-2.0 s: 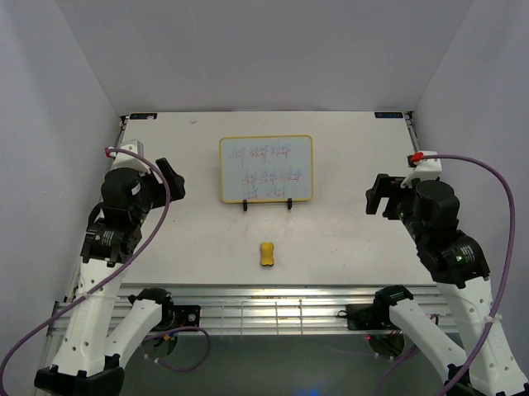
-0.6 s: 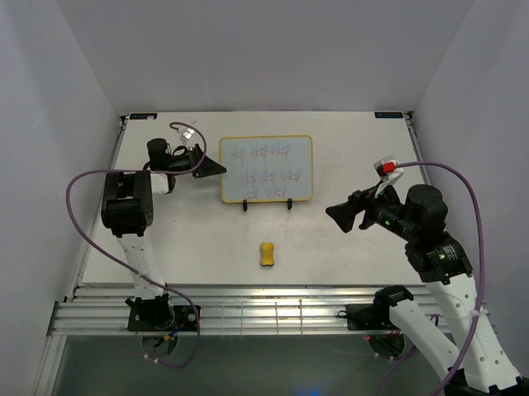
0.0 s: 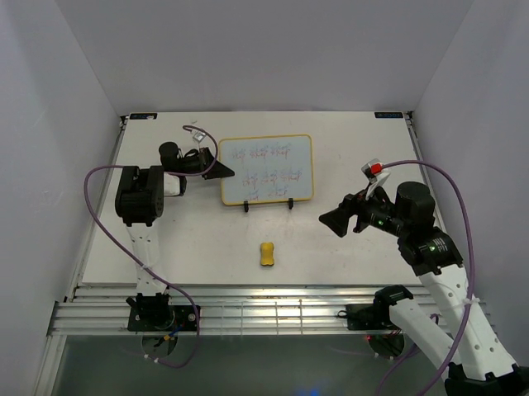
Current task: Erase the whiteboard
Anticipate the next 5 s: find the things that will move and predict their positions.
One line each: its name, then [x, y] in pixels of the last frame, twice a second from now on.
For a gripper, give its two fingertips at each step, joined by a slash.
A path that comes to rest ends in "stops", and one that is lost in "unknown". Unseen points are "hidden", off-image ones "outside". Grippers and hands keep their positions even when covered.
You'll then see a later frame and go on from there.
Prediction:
yellow-framed whiteboard: [266, 170] [265, 170] [263, 163] [269, 145] [256, 130] [254, 147] [254, 154] [255, 157] [253, 159] [254, 161] [291, 190]
yellow bone-shaped eraser: [267, 254] [267, 254] [267, 254] [267, 254] [267, 254] hidden hidden [270, 251] [271, 251] hidden [277, 195]
robot's left gripper: [234, 173]/[234, 173] [233, 171]/[233, 171] [232, 164]/[232, 164] [234, 146]/[234, 147] [220, 138]/[221, 138] [217, 154]/[218, 155] [219, 160]/[219, 161] [221, 161]/[221, 162] [220, 161]/[220, 162] [221, 162]/[222, 163] [264, 184]/[264, 185]
robot's right gripper: [320, 216]/[338, 204] [311, 219]/[328, 211] [294, 231]/[315, 224] [265, 241]/[285, 234] [261, 251]/[280, 244] [261, 255]/[276, 249] [259, 250]/[276, 244] [261, 247]/[279, 241] [265, 251]/[277, 246] [271, 239]/[281, 236] [266, 192]/[277, 186]

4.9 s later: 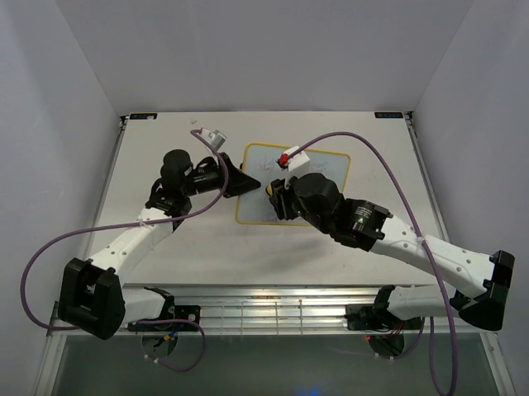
yellow-framed whiteboard: [292, 186] [289, 211] [290, 227] [290, 233] [290, 234] [290, 234] [290, 234] [290, 234] [289, 238] stops
yellow bone-shaped eraser: [277, 196] [279, 192] [280, 212] [280, 218] [280, 219] [280, 218] [277, 216] [264, 204] [266, 212] [262, 205] [269, 217]
robot's left gripper: [259, 181]/[259, 182] [264, 201]/[264, 201] [262, 219]/[262, 219] [261, 225]/[262, 224] stops
robot's right gripper: [271, 198]/[282, 192] [275, 185]/[285, 178] [262, 202]/[270, 195] [274, 205]/[285, 197] [279, 223]/[289, 214] [276, 222]/[284, 214] [274, 219]/[279, 213] [257, 204]/[263, 198] [271, 214]/[278, 210] [256, 209]/[263, 205] [270, 216]/[276, 213]

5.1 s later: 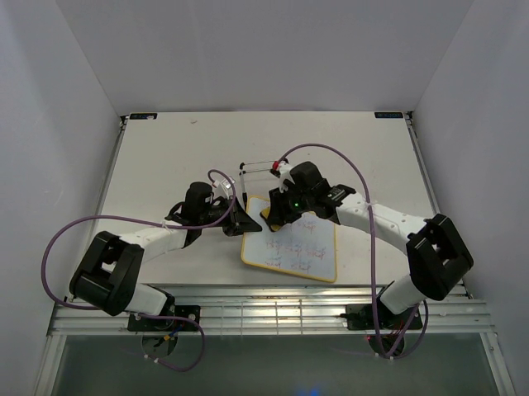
yellow-framed whiteboard: [289, 239] [287, 239] [285, 237] [284, 239] [283, 237] [282, 232] [280, 228] [282, 230] stops
yellow bone-shaped eraser: [270, 219] [271, 223] [282, 219] [292, 226] [308, 233] [275, 241] [283, 233] [281, 235] [310, 240] [316, 241] [281, 250]
robot's left gripper: [261, 228]/[261, 228] [259, 229]/[259, 229] [255, 229]/[256, 228] [254, 233]/[254, 232] [252, 229]/[253, 229] [252, 228]/[252, 227] [251, 223]/[252, 222] [253, 226]/[254, 225] stops
robot's right gripper: [267, 222]/[273, 218] [280, 222]/[286, 220] [297, 221]/[304, 220] [260, 230]/[266, 227] [304, 235]/[311, 235] [250, 256]/[256, 252] [283, 232]/[290, 230] [260, 240]/[266, 236] [307, 239]/[314, 238] [314, 243]/[322, 244] [265, 257]/[271, 253]

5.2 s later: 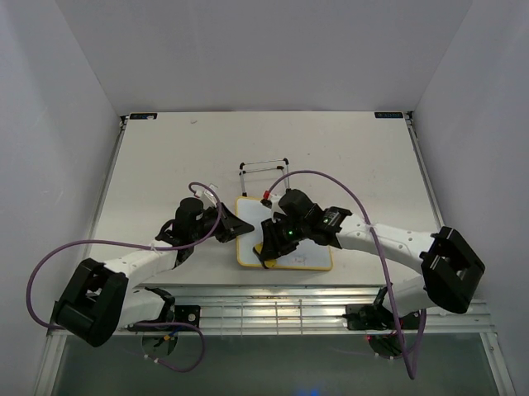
yellow bone-shaped eraser: [264, 255] [289, 255] [279, 261] [262, 256] [286, 248] [293, 239] [308, 236] [311, 232] [287, 225] [271, 223] [325, 224]
robot's right gripper: [261, 257]/[267, 254] [307, 253]/[315, 253] [273, 264]/[280, 262] [250, 256]/[257, 253] [287, 250]/[295, 248] [290, 237]/[297, 237] [316, 236]/[323, 237] [293, 230]/[299, 229] [307, 226]/[313, 226] [267, 220]/[273, 218] [326, 225]/[333, 226]

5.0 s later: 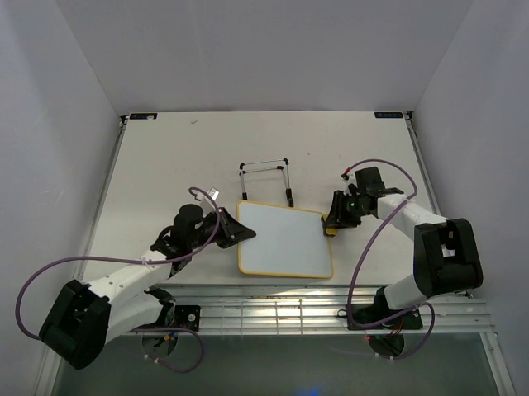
yellow-framed whiteboard: [284, 240] [277, 227] [277, 196] [269, 150] [273, 154] [269, 161] [270, 165] [268, 168] [266, 170] stops
yellow bone-shaped eraser: [329, 224] [365, 183] [369, 191] stops
robot's left gripper: [254, 233]/[255, 233] [250, 220]/[251, 220] [251, 193]/[252, 193] [242, 145]/[243, 145] [242, 149]/[242, 149] [240, 155]/[240, 155] [240, 161]/[240, 161] [235, 166]/[236, 167] [235, 170]/[235, 171] [230, 172]/[232, 175] [227, 170]/[234, 181]
robot's right gripper: [326, 224]/[333, 226] [361, 184]/[369, 186] [360, 187]/[378, 192] [358, 178]/[382, 185] [334, 181]/[356, 180] [329, 183]/[351, 181] [325, 184]/[346, 182] [322, 184]/[343, 180] stops

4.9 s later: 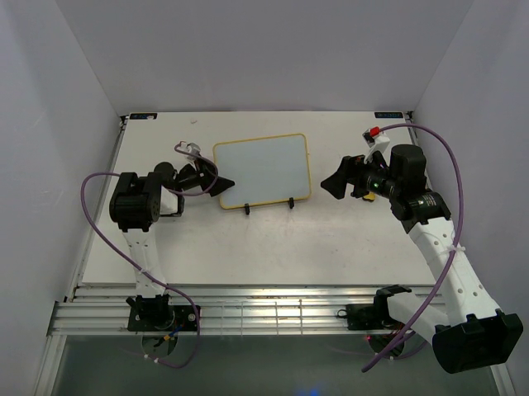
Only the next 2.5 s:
robot's left gripper: [227, 171]/[234, 182] [213, 150]/[226, 159] [147, 129]/[174, 121] [129, 184]/[161, 177] [132, 199]/[164, 191] [131, 198]/[162, 189]
robot's right gripper: [322, 182]/[342, 177] [325, 182]/[347, 177] [344, 183]/[371, 183] [362, 192]/[392, 192] [365, 203]/[395, 203] [364, 206]/[394, 206]

